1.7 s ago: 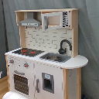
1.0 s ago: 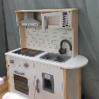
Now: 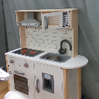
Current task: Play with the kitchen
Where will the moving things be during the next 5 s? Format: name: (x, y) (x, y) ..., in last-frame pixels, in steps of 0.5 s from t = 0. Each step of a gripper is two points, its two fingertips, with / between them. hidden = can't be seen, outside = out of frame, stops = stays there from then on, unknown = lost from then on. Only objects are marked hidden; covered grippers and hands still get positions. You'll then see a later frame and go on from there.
gripper: (4, 68)/(10, 72) (6, 66)/(12, 71) (4, 64)/(10, 70) (3, 62)/(8, 68) (3, 61)/(8, 67) (4, 60)/(9, 67) (6, 60)/(10, 67) (7, 61)/(11, 69) (8, 61)/(11, 69) (8, 58)/(10, 66) (10, 57)/(13, 65)

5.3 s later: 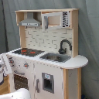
gripper: (11, 58)/(13, 65) (12, 61)/(12, 61) (12, 61)/(12, 61) (12, 61)/(12, 61) (12, 61)/(12, 61) (12, 61)/(12, 61) (12, 61)/(12, 61) (11, 61)/(11, 61) (11, 61)/(12, 61) (9, 60)/(14, 62) (9, 60)/(14, 63)

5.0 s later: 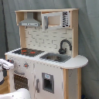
gripper: (9, 60)/(14, 63) (5, 61)/(10, 64) (4, 62)/(9, 66) (5, 55)/(10, 60) (4, 50)/(9, 55) (3, 46)/(7, 52) (1, 42)/(5, 50) outside/(3, 47) outside/(2, 45) (2, 35)/(5, 45) (5, 34)/(8, 45)

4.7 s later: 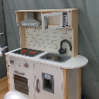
gripper: (3, 35)/(6, 45) (6, 33)/(9, 44) (7, 30)/(10, 42) (11, 29)/(14, 41) (16, 29)/(18, 42) (19, 28)/(22, 40) (21, 24)/(24, 36) (20, 23)/(25, 34) (24, 22)/(28, 33) (30, 20)/(34, 33) (39, 21)/(41, 33)

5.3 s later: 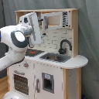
white toy microwave door: (56, 21) (56, 21) (56, 21) (56, 21) (56, 21) (56, 21) (55, 21) (54, 20) (53, 20) (53, 20) (54, 19)
gripper: (43, 22)/(45, 34) (46, 19)/(48, 31) (48, 15)/(50, 27) (51, 14)/(53, 26) (55, 19)/(56, 30) (55, 25)/(55, 25) (54, 26)/(54, 26) (48, 24)/(48, 24) (46, 22)/(46, 22) (45, 20)/(45, 20) (42, 19)/(42, 19)

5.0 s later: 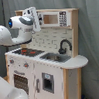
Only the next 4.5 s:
white toy microwave door: (54, 19) (54, 19) (55, 19) (55, 19) (56, 19) stops
gripper: (42, 19)/(42, 19) (42, 18)/(42, 18) (44, 19)/(44, 19) (46, 18)/(46, 18) (47, 18)/(47, 18) (41, 15)/(41, 15) (36, 15)/(36, 15) (33, 16)/(33, 16) (32, 18)/(32, 18) (32, 16)/(34, 21)

